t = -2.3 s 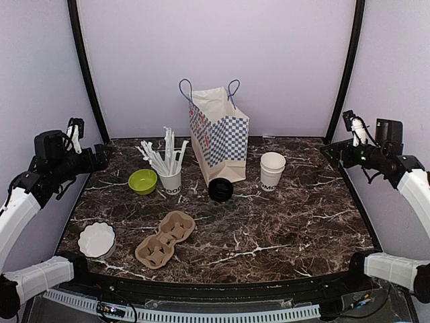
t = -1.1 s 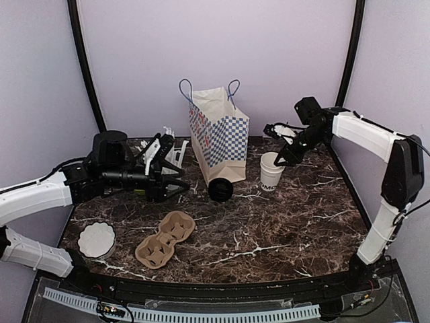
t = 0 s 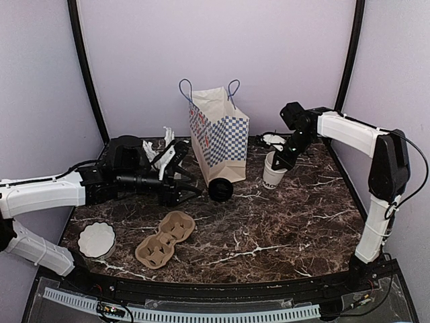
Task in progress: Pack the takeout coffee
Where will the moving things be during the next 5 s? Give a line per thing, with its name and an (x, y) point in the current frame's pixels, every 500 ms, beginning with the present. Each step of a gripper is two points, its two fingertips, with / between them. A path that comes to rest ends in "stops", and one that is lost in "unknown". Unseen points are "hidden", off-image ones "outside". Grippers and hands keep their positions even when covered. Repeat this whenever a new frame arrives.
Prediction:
white paper cup with MOMO lettering: (273, 171) (274, 167) (275, 160) (273, 163) (271, 167) (272, 164) (268, 174) (261, 192) (256, 198) (255, 194) (255, 190)
white paper cup with GOOD lettering: (274, 168) (275, 163) (277, 156) (275, 160) (273, 164) (275, 160) (277, 153) (283, 148) (290, 154) (287, 168) (285, 170)
robot's left gripper: (196, 179)/(201, 193) (209, 174)/(217, 184) (234, 169)/(250, 187) (254, 169)/(268, 190) (266, 172)/(275, 188) (268, 167)/(276, 183) (266, 165)/(275, 183) (259, 188)/(265, 207) (253, 198)/(259, 216) (251, 195)/(257, 213) (252, 191)/(258, 207)
robot's right gripper: (274, 168)/(274, 168) (277, 155)/(277, 155) (279, 147)/(279, 146) (280, 160)/(281, 160) (278, 163)/(278, 163) (283, 156)/(283, 155) (289, 151)/(289, 151) (292, 140)/(293, 140) (290, 155)/(290, 154) (285, 166)/(291, 158) (279, 168)/(281, 156)

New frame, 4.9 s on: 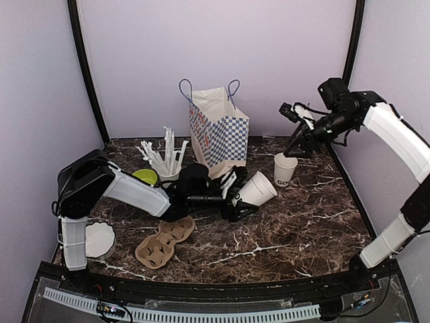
white paper cup with MOMO lettering: (255, 191) (254, 186) (266, 189) (264, 212) (262, 216) stops
black plastic cup lid: (220, 189) (220, 189) hidden (220, 189) (220, 189) (221, 190) (221, 191) (223, 177) (230, 163) (238, 152) (238, 149)
robot's left gripper: (251, 192)/(258, 209) (253, 187)/(260, 203) (236, 180)/(248, 196) (213, 172)/(227, 179) (204, 180)/(216, 184) (204, 186)/(214, 189) (208, 187)/(213, 188) (211, 181)/(213, 182) (226, 162)/(227, 163) (233, 146)/(234, 147) (233, 142)/(234, 143)
robot's right gripper: (284, 156)/(288, 145) (266, 194)/(266, 190) (280, 193)/(280, 193) (273, 220)/(273, 219) (269, 225)/(269, 222) (268, 219)/(266, 207) (281, 209)/(280, 197) (284, 195)/(285, 184) (269, 161)/(276, 146) (261, 139)/(259, 142) (249, 146)/(245, 154)

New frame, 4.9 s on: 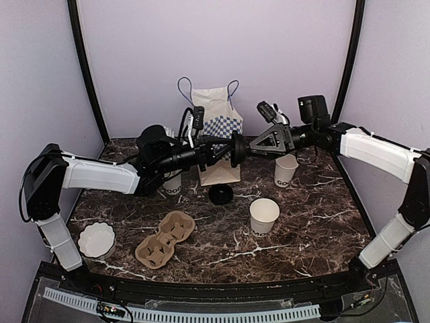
black plastic cup lid: (238, 149) (238, 149) (239, 148) (240, 147) (247, 160) (261, 179) (270, 194) (268, 202) (267, 206) (266, 208) (265, 209)
robot's left gripper: (233, 142)/(234, 143) (234, 143)/(235, 144) (236, 142)/(236, 143) (236, 141)/(237, 143) (222, 149)/(231, 156) (204, 163)/(214, 171) (202, 163)/(212, 171) (201, 165)/(212, 173) (201, 166)/(211, 174) (201, 167)/(212, 174) (216, 184)/(226, 185)
robot's right gripper: (251, 146)/(247, 154) (247, 144)/(240, 152) (244, 143)/(239, 151) (244, 143)/(239, 150) (251, 149)/(252, 150) (270, 181)/(272, 168) (273, 201)/(272, 184) (270, 210)/(269, 193) (270, 213)/(268, 196) (267, 215)/(265, 194) (281, 186)/(286, 173)

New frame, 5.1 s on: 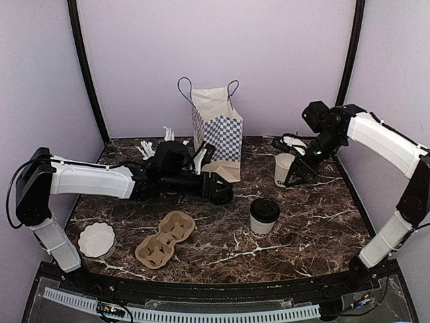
robot's left gripper: (221, 187)/(231, 187) (233, 208)/(242, 206) (241, 205)/(249, 203) (246, 209)/(253, 208) (245, 209)/(251, 209) (240, 210)/(247, 211) (239, 198)/(247, 200) (243, 206)/(251, 207) (246, 209)/(253, 209) (243, 209)/(251, 208) (242, 205)/(249, 203)
robot's right gripper: (285, 185)/(291, 174) (285, 206)/(289, 203) (280, 205)/(284, 204) (279, 206)/(283, 205) (279, 208)/(282, 208) (277, 198)/(281, 197) (280, 189)/(285, 186) (292, 211)/(296, 206) (287, 214)/(291, 210) (283, 215)/(287, 211) (282, 214)/(286, 211)

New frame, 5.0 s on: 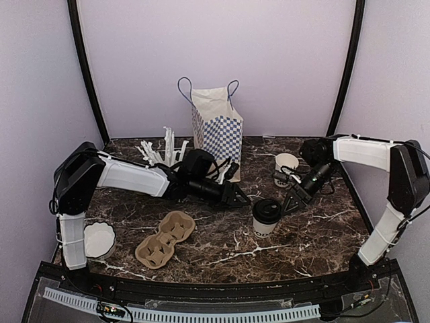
white paper cup with MOMO lettering: (265, 219) (264, 218) (264, 218) (264, 218) (263, 217) (263, 217) (263, 217) (266, 213) (292, 194) (331, 178) (326, 177)
black plastic cup lid: (267, 210) (265, 209) (265, 209) (265, 209) (265, 209) (265, 209) (264, 209) (268, 205) (295, 185) (335, 169) (331, 168)
robot's left gripper: (242, 205)/(249, 203) (247, 202)/(253, 200) (245, 208)/(252, 206) (246, 205)/(252, 204) (243, 180)/(251, 182) (203, 157)/(218, 160) (201, 159)/(217, 162) (202, 162)/(217, 164) (206, 165)/(220, 167) (210, 167)/(223, 171) (210, 168)/(223, 172)
robot's right gripper: (282, 214)/(286, 211) (281, 212)/(285, 209) (280, 213)/(285, 210) (280, 212)/(285, 210) (282, 202)/(283, 183) (271, 215)/(268, 190) (267, 218)/(265, 195) (267, 217)/(266, 198) (303, 186)/(309, 171) (331, 169)/(341, 162) (326, 169)/(340, 163)

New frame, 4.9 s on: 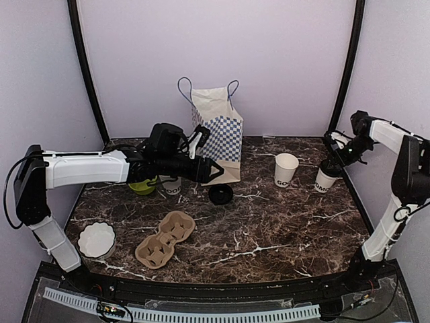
white paper cup with GOOD lettering: (285, 170) (285, 170) (285, 170) (287, 171) (274, 196) (263, 217) (261, 225) stops
black plastic cup lid: (220, 194) (220, 194) (220, 194) (220, 194) (220, 194) (220, 194) (220, 194) (221, 194) (221, 196) (221, 194) (225, 182)
robot's left gripper: (211, 168)/(223, 172) (211, 163)/(224, 167) (210, 164)/(223, 169) (210, 165)/(222, 170) (203, 166)/(216, 171) (202, 181)/(213, 186) (214, 185)/(223, 192) (219, 194)/(228, 202) (222, 201)/(228, 207) (224, 198)/(227, 202) (228, 194)/(230, 196)
robot's right gripper: (326, 169)/(339, 163) (313, 157)/(325, 146) (288, 172)/(295, 162) (286, 172)/(287, 171) (273, 194)/(273, 194) (264, 224)/(264, 224) (267, 228)/(264, 214) (291, 190)/(294, 179) (292, 187)/(295, 176) stops

